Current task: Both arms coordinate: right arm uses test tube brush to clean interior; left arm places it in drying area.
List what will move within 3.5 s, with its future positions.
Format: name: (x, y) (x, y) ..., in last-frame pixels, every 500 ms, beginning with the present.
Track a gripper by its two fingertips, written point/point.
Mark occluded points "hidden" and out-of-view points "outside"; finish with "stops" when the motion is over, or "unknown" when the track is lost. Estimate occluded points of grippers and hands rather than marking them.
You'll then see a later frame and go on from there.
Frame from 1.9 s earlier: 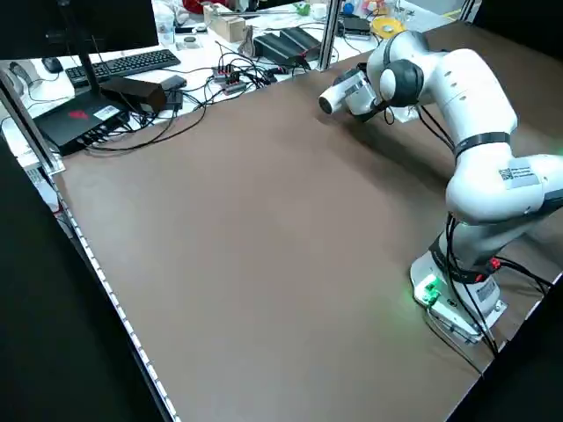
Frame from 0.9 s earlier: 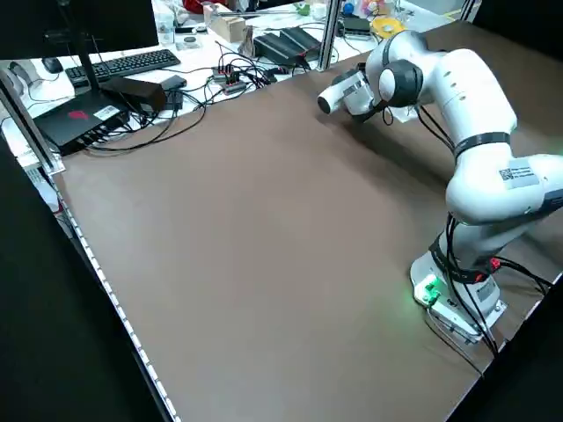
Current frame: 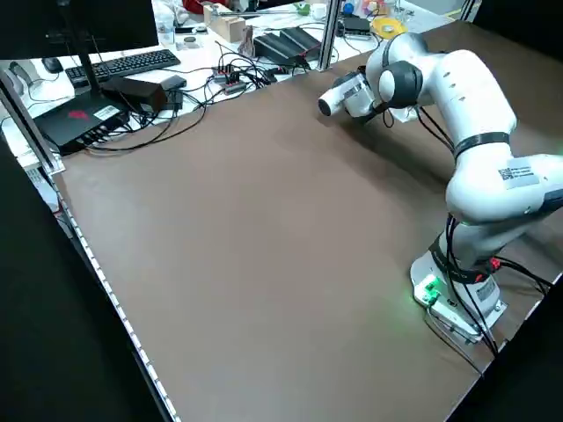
gripper: (379, 75)/(384, 79) (373, 68)/(388, 80) (368, 62)/(391, 80) (359, 51)/(382, 69) (350, 40)/(373, 58) outside outside outside

